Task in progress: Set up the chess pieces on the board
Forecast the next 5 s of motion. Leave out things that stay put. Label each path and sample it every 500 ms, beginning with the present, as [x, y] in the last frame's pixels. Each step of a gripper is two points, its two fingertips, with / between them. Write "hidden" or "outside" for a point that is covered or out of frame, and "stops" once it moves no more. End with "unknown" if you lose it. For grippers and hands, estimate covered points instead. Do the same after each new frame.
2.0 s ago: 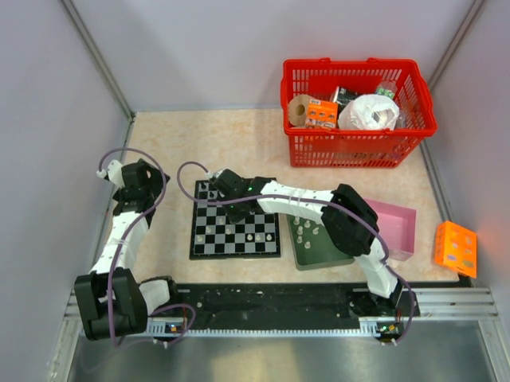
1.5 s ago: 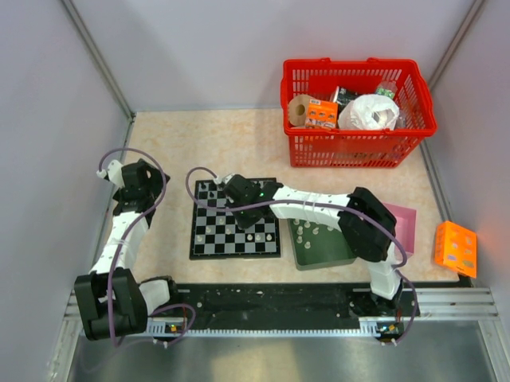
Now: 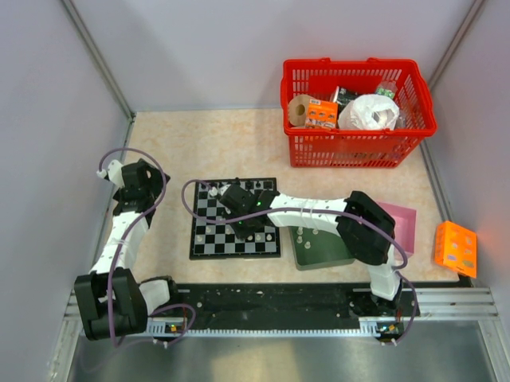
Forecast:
robot's left gripper: [146, 197]/[161, 176] [146, 197]/[161, 176] [145, 197]/[161, 176] [145, 197]/[161, 176] [145, 197]/[161, 176] [145, 197]/[161, 176] [145, 197]/[161, 176] [139, 204]/[153, 181] stops
robot's right gripper: [238, 236]/[240, 235] [226, 227]/[231, 223] [225, 231]/[230, 227] [226, 229]/[227, 228] [229, 232]/[229, 232] [228, 235]/[229, 234] [225, 234]/[230, 229] [218, 217]/[224, 213] [219, 218]/[223, 215] stops

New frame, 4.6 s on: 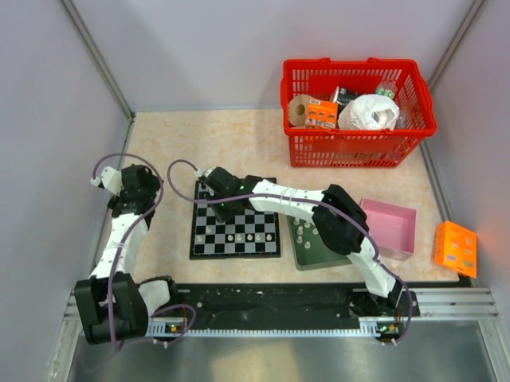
white pawn: [221, 220] hidden hidden hidden [220, 238] stops
robot's right gripper: [219, 219]/[222, 217] [220, 219]/[220, 219] [218, 233]/[219, 233] [219, 236]/[219, 235] [216, 238]/[220, 234] [203, 223]/[209, 219] [203, 227]/[208, 224] [206, 229]/[208, 227] [206, 230]/[207, 229] [209, 234]/[210, 234] [208, 236]/[209, 236]

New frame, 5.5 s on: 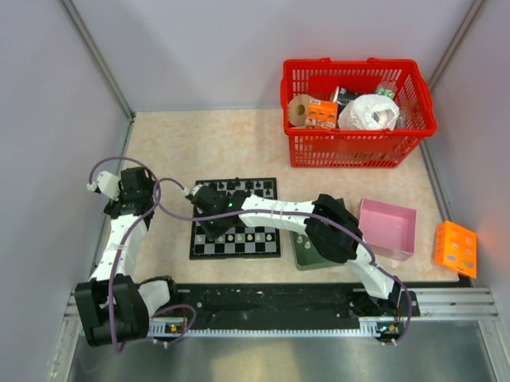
robot's left gripper: [132, 211]/[145, 187] [132, 211]/[145, 187] [131, 211]/[145, 186] [133, 204]/[149, 181] [137, 189]/[154, 168] stops
robot's right gripper: [209, 237]/[211, 235] [207, 240]/[212, 236] [204, 229]/[212, 223] [224, 185]/[237, 177] [282, 184]/[300, 180] [307, 213]/[320, 212] [314, 218]/[323, 217] [322, 212]/[332, 212] [313, 215]/[322, 214] [298, 224]/[308, 222] [300, 232]/[309, 231]

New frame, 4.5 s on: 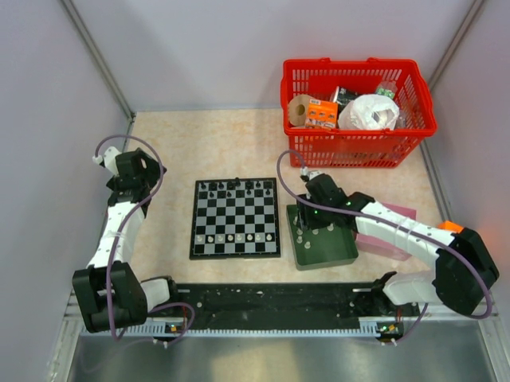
robot's left gripper: [139, 188]/[156, 168] [138, 188]/[156, 168] [138, 188]/[156, 168] [138, 188]/[156, 168] [137, 189]/[155, 169] [138, 191]/[155, 170] [139, 196]/[157, 175] [164, 220]/[177, 197] [182, 230]/[189, 206] [186, 234]/[192, 210] [194, 233]/[200, 209]
robot's right gripper: [298, 225]/[307, 223] [300, 233]/[309, 232] [304, 241]/[311, 239] [305, 241]/[310, 240] [306, 241]/[309, 240] [305, 243]/[310, 242] [309, 239]/[311, 239] [293, 208]/[294, 207] [284, 203]/[285, 203] [278, 200]/[280, 200] [276, 200]/[277, 199]

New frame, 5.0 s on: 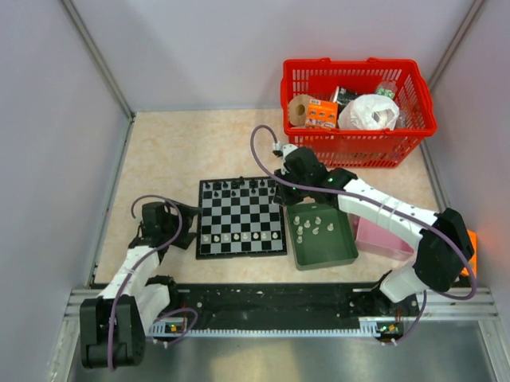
robot's left gripper: [195, 233]/[201, 209] [198, 234]/[203, 210] [154, 216]/[163, 191] [147, 226]/[152, 201] [136, 210]/[143, 185] [129, 208]/[139, 184] stops
robot's right gripper: [275, 200]/[277, 199] [265, 203]/[266, 203] [229, 219]/[230, 218] [210, 235]/[211, 234] [207, 246]/[208, 245] stops

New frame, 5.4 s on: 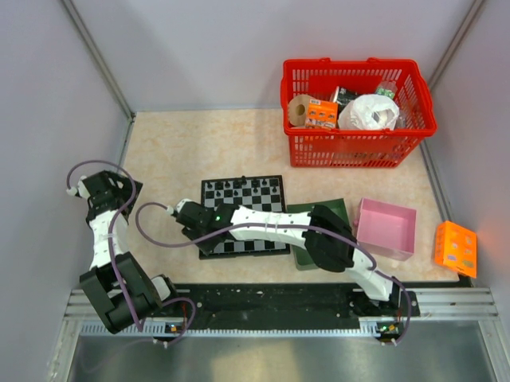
robot's right gripper: [204, 247]/[209, 242] [228, 209]/[238, 203] [319, 205]/[329, 205] [317, 215]/[325, 215] [316, 216]/[324, 215] [316, 216]/[321, 215] [316, 218]/[321, 217] [318, 214]/[319, 214] [264, 206]/[265, 205] [225, 238]/[226, 238] [220, 244]/[220, 244]

